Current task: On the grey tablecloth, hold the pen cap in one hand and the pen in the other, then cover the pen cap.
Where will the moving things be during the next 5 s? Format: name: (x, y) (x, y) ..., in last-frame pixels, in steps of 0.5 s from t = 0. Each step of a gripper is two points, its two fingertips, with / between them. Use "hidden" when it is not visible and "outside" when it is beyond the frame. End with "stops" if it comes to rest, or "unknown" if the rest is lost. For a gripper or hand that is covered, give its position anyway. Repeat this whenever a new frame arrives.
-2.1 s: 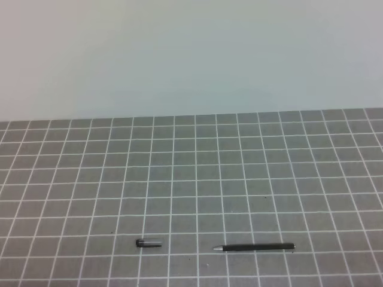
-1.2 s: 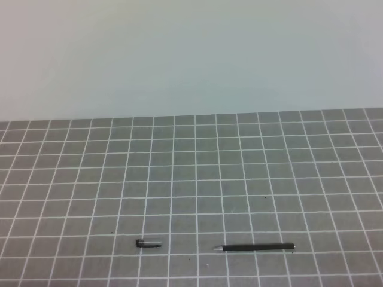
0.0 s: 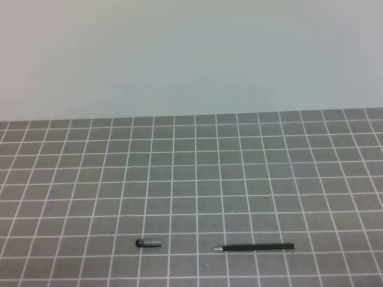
left gripper: outside outside outside outside outside outside outside (27, 274)/(14, 242) (31, 273)/(20, 241) (31, 270)/(19, 237) (35, 273)/(23, 238)
right gripper: outside outside outside outside outside outside outside (291, 229)/(307, 237) (282, 240)/(297, 242) (286, 245)/(296, 248) (280, 243)/(290, 249)

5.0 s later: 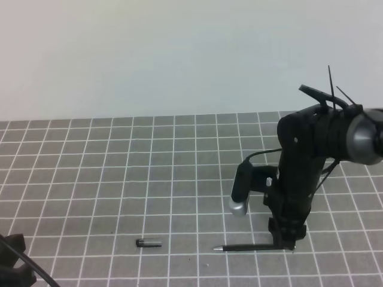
black pen: (254, 247) (257, 250) (263, 246) (239, 230) (244, 229) (253, 222) (266, 213) (280, 203) (280, 202) (280, 192) (266, 188)
translucent pen cap with black clip: (149, 243) (149, 243) (149, 243) (149, 243) (149, 243) (149, 243) (149, 243) (149, 243) (149, 244) (141, 225) (135, 176)
left gripper: (35, 273)/(23, 238) (35, 273)/(23, 237) (38, 276)/(34, 239) (64, 231)/(75, 209) (95, 199)/(100, 188) (112, 220)/(120, 204) (124, 250)/(139, 230) (126, 263)/(142, 245) (128, 266)/(143, 246) (118, 249)/(136, 227) (99, 204)/(123, 175)
right gripper: (280, 243)/(290, 249) (284, 245)/(292, 253) (288, 251)/(294, 258) (263, 239)/(270, 246) (262, 238)/(273, 245) (265, 234)/(281, 238) (274, 229)/(293, 229) (286, 219)/(306, 220) (284, 218)/(306, 220) (286, 208)/(306, 212) (284, 206)/(297, 216)

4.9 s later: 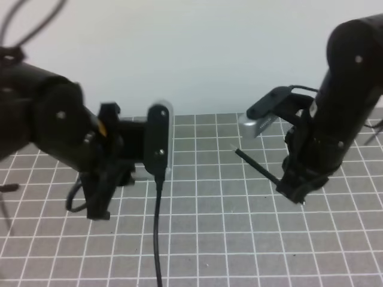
black pen: (267, 175) (261, 243) (234, 274) (222, 286) (213, 286) (203, 286) (204, 285) (207, 284) (206, 285) (203, 286) (200, 286)
translucent pen cap with black clip: (135, 176) hidden (147, 252) (149, 245) (150, 243) (149, 246) (148, 247) (153, 249) (158, 253) (163, 261) (168, 269)
left gripper: (99, 217)/(127, 181) (98, 151)/(105, 154) (105, 196)/(133, 214) (105, 209)/(146, 231) (104, 207)/(146, 229) (104, 209)/(145, 232) (103, 208)/(143, 232) (108, 210)/(148, 234) (115, 215)/(155, 239) (121, 222)/(159, 247) (128, 230)/(164, 255)
right gripper: (283, 191)/(297, 202) (287, 265)/(297, 276) (270, 281)/(281, 284) (262, 286)/(273, 286) (255, 286)/(267, 286) (248, 286)/(260, 286) (246, 286)/(258, 286) stops

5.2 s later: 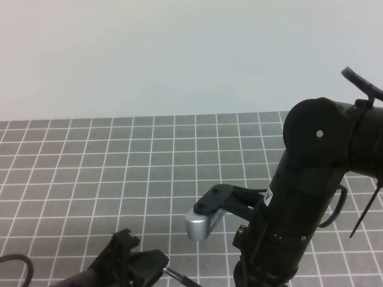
black pen: (199, 286) (220, 249) (242, 211) (238, 204) (241, 207) stops
translucent pen cap with black clip: (170, 273) (192, 225) (215, 176) (226, 173) (236, 180) (235, 184) stops
left gripper: (130, 233)/(166, 258) (75, 209)/(135, 224) (19, 185)/(104, 190) (14, 202)/(115, 257) (18, 206)/(131, 270) (18, 206)/(131, 270) (27, 209)/(138, 276) (42, 209)/(148, 285) (46, 211)/(150, 286) (48, 212)/(149, 286) (51, 214)/(148, 286)
right gripper: (244, 286)/(256, 286) (250, 260)/(260, 265) (256, 233)/(265, 244) (243, 229)/(250, 235) (241, 234)/(248, 236) (238, 236)/(256, 240) (272, 187)/(293, 207) (381, 172)/(382, 185) outside outside outside

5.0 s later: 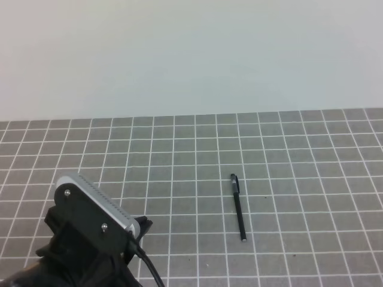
left gripper: (51, 214)/(148, 286) (51, 214)/(148, 286) (67, 183)/(99, 254) outside outside outside outside outside outside outside outside

